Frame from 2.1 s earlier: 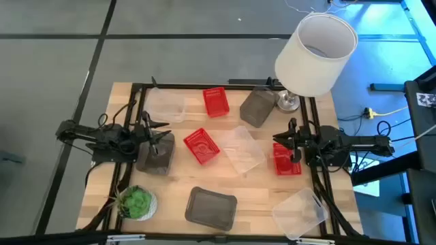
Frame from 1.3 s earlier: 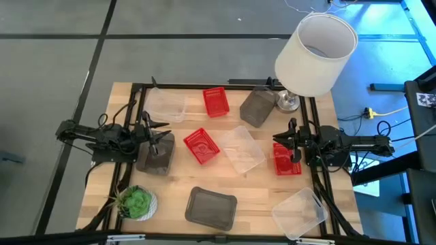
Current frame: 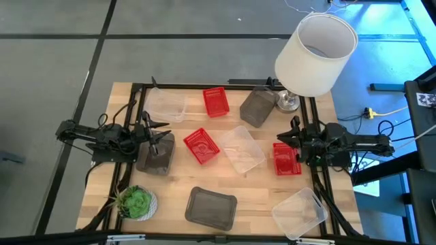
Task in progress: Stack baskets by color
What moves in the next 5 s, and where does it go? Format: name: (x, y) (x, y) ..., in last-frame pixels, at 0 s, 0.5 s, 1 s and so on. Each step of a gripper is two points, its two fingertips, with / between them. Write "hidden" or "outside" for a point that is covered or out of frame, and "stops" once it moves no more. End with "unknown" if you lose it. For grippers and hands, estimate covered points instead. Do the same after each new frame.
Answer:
robot's right gripper: (278, 137)/(277, 135) (279, 125)/(279, 125) (268, 130)/(269, 129) (264, 137)/(265, 130) (253, 130)/(255, 123) (253, 124)/(256, 119) (252, 123)/(255, 118) (250, 123)/(253, 118) (252, 121)/(255, 116) (252, 120)/(252, 119) (253, 117)/(253, 116)

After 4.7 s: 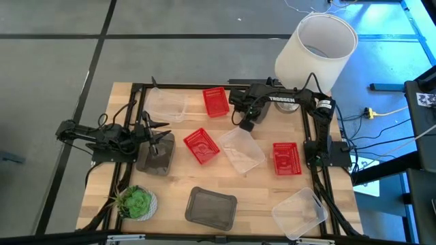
gray translucent basket: (256, 104) (249, 100) (236, 99) (218, 123) (213, 147) (210, 169) (207, 189) (207, 201) (207, 198) (207, 186) (208, 180)
gray translucent basket: (211, 208) (211, 208) (211, 208) (211, 208) (211, 208) (211, 208) (211, 208) (210, 208) (208, 201) (207, 189) (208, 180)
robot's left gripper: (169, 124)/(171, 130) (169, 124)/(171, 130) (169, 124)/(171, 130) (170, 129)/(170, 136) (165, 125)/(165, 132) (170, 119)/(171, 126) (169, 114)/(169, 121) stops
robot's right gripper: (253, 118)/(253, 117) (248, 116)/(248, 116) (240, 118)/(240, 118) (236, 142)/(236, 142) (239, 160)/(239, 160) (238, 180)/(238, 180) (233, 199)/(233, 199) (234, 210)/(234, 210) (233, 205)/(233, 205) (231, 192)/(231, 192) (233, 187)/(233, 187)

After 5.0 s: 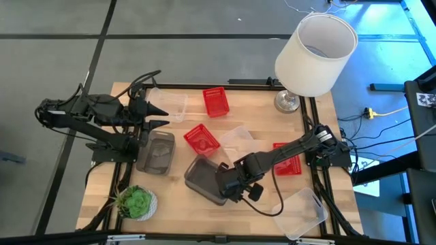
robot's left gripper: (169, 114)/(169, 122) (169, 114)/(169, 122) (169, 116)/(170, 123) (167, 128)/(166, 135) (153, 144)/(154, 150) (156, 162)/(158, 167) (157, 175)/(157, 181) (159, 172)/(159, 178) (161, 172)/(161, 178) (161, 173)/(161, 173) (166, 172)/(166, 172)
robot's right gripper: (233, 187)/(233, 187) (232, 185)/(228, 181) (228, 189)/(224, 184) (229, 184)/(226, 177) (247, 168)/(245, 160) (251, 166)/(248, 158) stops

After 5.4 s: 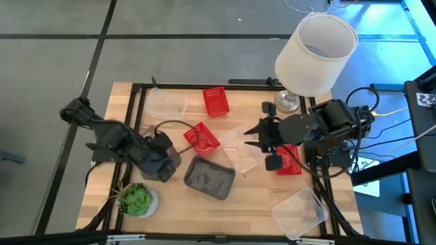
gray translucent basket: (210, 178) (210, 178) (210, 178) (210, 178) (208, 177) (207, 177) (203, 176) (196, 175) (189, 174) (181, 172) (180, 172)
gray translucent basket: (210, 178) (210, 178) (210, 178) (210, 178) (208, 177) (207, 177) (203, 177) (196, 175) (189, 174) (181, 173) (180, 172)
gray translucent basket: (156, 154) (169, 161) (182, 169) (196, 176) (194, 175) (192, 175) (190, 174) (186, 173) (181, 172) stops
robot's left gripper: (173, 163)/(173, 163) (213, 173)/(213, 173) (220, 183)/(220, 183) (222, 180)/(222, 180) (216, 178)/(216, 178) (220, 180)/(220, 180) (211, 176)/(211, 176) (205, 174)/(205, 174) (212, 177)/(212, 177) (203, 174)/(203, 174) (203, 177)/(205, 178)
robot's right gripper: (245, 142)/(245, 134) (252, 129)/(252, 121) (252, 125)/(252, 118) stops

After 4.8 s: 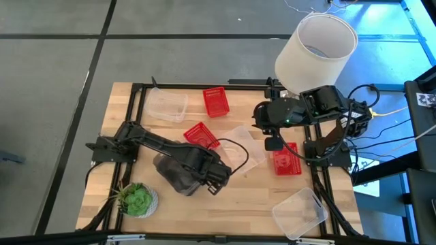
gray translucent basket: (178, 171) (183, 172) (183, 172) (181, 166) (180, 165) (179, 164) (177, 162) stops
gray translucent basket: (178, 172) (183, 173) (183, 173) (181, 167) (180, 166) (179, 165) (177, 163) stops
gray translucent basket: (177, 170) (183, 172) (183, 172) (181, 165) (180, 165) (179, 164) (177, 162) stops
robot's left gripper: (204, 177)/(204, 178) (204, 173)/(206, 176) (201, 177)/(203, 179) (202, 176)/(202, 176) (199, 174)/(200, 175) (197, 173)/(199, 176) (194, 173)/(194, 173) (194, 170)/(195, 172) (189, 170)/(192, 173) (200, 159)/(202, 162) (189, 136)/(191, 140)
robot's right gripper: (253, 125)/(253, 118) (253, 125)/(253, 118) (253, 125)/(253, 118) (253, 125)/(253, 117) (253, 125)/(253, 117) (253, 125)/(253, 117) (253, 125)/(253, 117) (253, 125)/(253, 117) (253, 124)/(253, 117) (255, 130)/(254, 123) (259, 154)/(258, 149)

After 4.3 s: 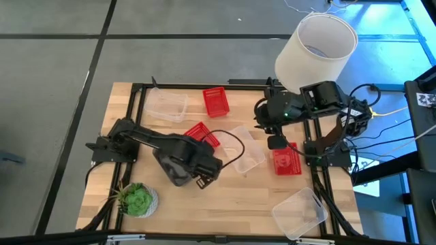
clear plastic basket: (242, 149) (242, 149) (242, 149) (242, 149) (249, 153) (256, 156) (263, 161) (263, 166) (258, 166) stops
red mesh basket: (287, 159) (287, 159) (287, 159) (287, 159) (290, 158) (294, 158) stops
robot's left gripper: (196, 166)/(198, 169) (193, 147)/(195, 151) (189, 126)/(191, 129) (190, 125)/(192, 128) (190, 125)/(192, 128) (190, 125)/(192, 128) (190, 125)/(192, 128) (190, 125)/(192, 128) (190, 129)/(191, 133) (201, 139)/(200, 144) (233, 170)/(231, 174)
robot's right gripper: (255, 127)/(255, 120) (258, 149)/(256, 143) (255, 157)/(256, 152) (252, 142)/(255, 138) (251, 145)/(254, 141) (252, 144)/(252, 143) (250, 155)/(250, 155) (249, 164)/(247, 163) (244, 163)/(240, 161) (254, 159)/(251, 154) (285, 134)/(283, 128)

